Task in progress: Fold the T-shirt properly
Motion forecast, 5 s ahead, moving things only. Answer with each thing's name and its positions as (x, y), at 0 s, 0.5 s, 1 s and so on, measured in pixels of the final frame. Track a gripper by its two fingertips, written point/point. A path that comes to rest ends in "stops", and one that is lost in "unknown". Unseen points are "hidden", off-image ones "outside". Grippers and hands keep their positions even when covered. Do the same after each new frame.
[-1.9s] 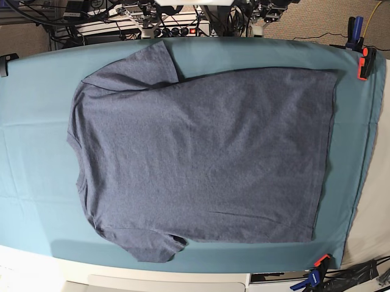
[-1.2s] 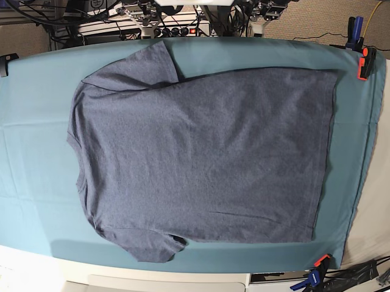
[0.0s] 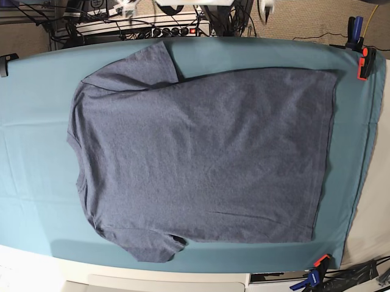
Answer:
robot's left gripper: outside outside outside (325, 23)/(323, 21) (329, 66)/(324, 58) stops
robot's right gripper: outside outside (59, 20)/(58, 21) (46, 41)/(45, 42) (59, 61)/(59, 62) (92, 54)/(92, 55) (90, 58)/(89, 59) (87, 52)/(84, 61) (89, 59)/(84, 69) (95, 69)/(91, 79) (97, 62)/(94, 73)

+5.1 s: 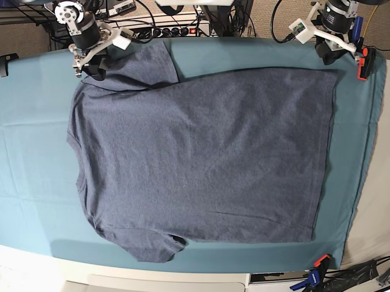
blue-grey T-shirt: (200, 155) (200, 155) (200, 155) (200, 155) (200, 155) (201, 153) (202, 148) (202, 143) (202, 137) (202, 130) (202, 126)
robot's left gripper: (328, 66)/(322, 58) (328, 66)/(322, 58) (327, 66)/(322, 58) (329, 66)/(326, 57) (318, 78)/(315, 68) (312, 76)/(312, 75) (315, 62)/(315, 61) (316, 61)/(315, 60) (323, 60)/(323, 59) (321, 49)/(321, 48) (321, 44)/(320, 43)
robot's right gripper: (98, 68)/(94, 79) (115, 56)/(113, 67) (122, 59)/(121, 60) (120, 65)/(120, 66) (120, 66)/(120, 66) (120, 66)/(120, 67) (111, 50)/(111, 51) (113, 33)/(113, 34) (108, 22)/(108, 23) (104, 10)/(104, 11) (103, 14)/(102, 15)

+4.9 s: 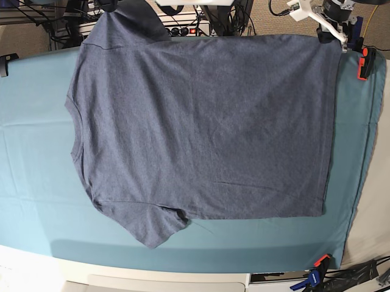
blue-grey T-shirt: (202, 125) (202, 131) (203, 136) (204, 140) (202, 147) stops
robot's left gripper: (323, 43)/(322, 42) (320, 60)/(320, 59) (316, 84)/(315, 83) (317, 96)/(316, 95) (317, 98)/(316, 97) (321, 108)/(320, 107) (319, 111)/(319, 110) (321, 120)/(317, 109) (330, 125)/(325, 113) (315, 82)/(311, 70) (308, 82)/(303, 69)
robot's right gripper: (103, 10)/(102, 10) (111, 55)/(111, 56) (130, 103)/(130, 104) (126, 118)/(125, 119) (103, 135)/(102, 135) (108, 136)/(107, 136) (108, 142)/(107, 143) (113, 139)/(101, 148) (98, 137)/(87, 144) (94, 66)/(88, 78) (77, 82)/(71, 94)

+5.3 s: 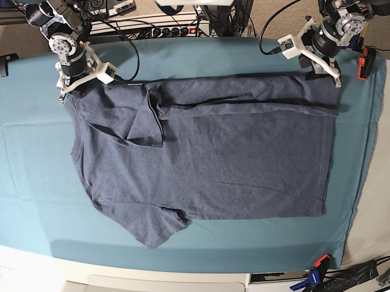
blue-grey T-shirt: (202, 149) (202, 149) (202, 149) (202, 149) (202, 149) (201, 144) (199, 137) (198, 131) stops
robot's left gripper: (308, 82)/(303, 69) (326, 94)/(322, 83) (326, 90)/(323, 78) (326, 84)/(324, 75) (321, 84)/(321, 82) (323, 82)/(323, 81) (325, 68)/(324, 67) (327, 59)/(326, 58) (327, 59)/(327, 58) (330, 64)/(327, 56) (327, 67)/(325, 58)
robot's right gripper: (77, 89)/(74, 96) (76, 92)/(75, 93) (75, 92)/(75, 93) (75, 92)/(75, 93) (75, 92)/(75, 93) (69, 80)/(69, 81) (68, 66)/(68, 67) (67, 53)/(66, 54) (66, 53)/(66, 54) (65, 50)/(62, 58) (66, 50)/(63, 57)

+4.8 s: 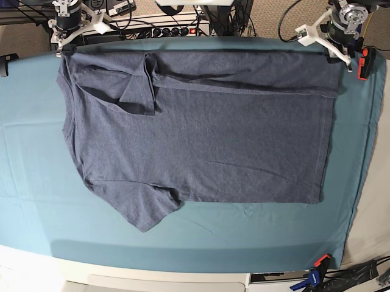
robot's left gripper: (331, 64)/(329, 56) (331, 70)/(329, 61) (339, 111)/(335, 102) (337, 145)/(330, 137) (315, 154)/(306, 148) (293, 167)/(284, 163) (305, 200)/(297, 199) (313, 207)/(304, 211) (326, 193)/(317, 197) (333, 187)/(324, 191) (320, 187)/(311, 192)
robot's right gripper: (65, 47)/(62, 54) (66, 47)/(63, 55) (37, 97)/(31, 103) (29, 143)/(19, 143) (67, 134)/(57, 132) (99, 165)/(90, 163) (82, 203)/(72, 203) (95, 226)/(86, 227) (138, 217)/(130, 221) stops

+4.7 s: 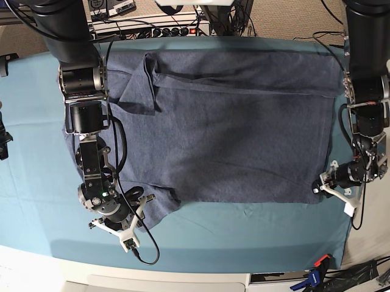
blue-grey T-shirt: (198, 128) (198, 128) (198, 128) (198, 128) (198, 128) (198, 128) (198, 128) (198, 128) (198, 128) (199, 123) (200, 116)
robot's left gripper: (325, 185)/(317, 190) (316, 189)/(307, 194) (312, 197)/(311, 198) (311, 198)/(310, 198) (309, 199)/(308, 199) (309, 200)/(308, 200) (309, 200)/(308, 200) (309, 200)/(308, 200) (309, 200)/(308, 200) (305, 201)/(304, 202) (315, 181)/(315, 182)
robot's right gripper: (138, 218)/(129, 221) (138, 218)/(129, 221) (138, 217)/(129, 221) (109, 222)/(97, 222) (101, 203)/(88, 198) (102, 198)/(88, 194) (98, 189)/(84, 184) (110, 189)/(97, 186) (107, 186)/(106, 186) (105, 176)/(104, 176) (107, 160)/(106, 160)

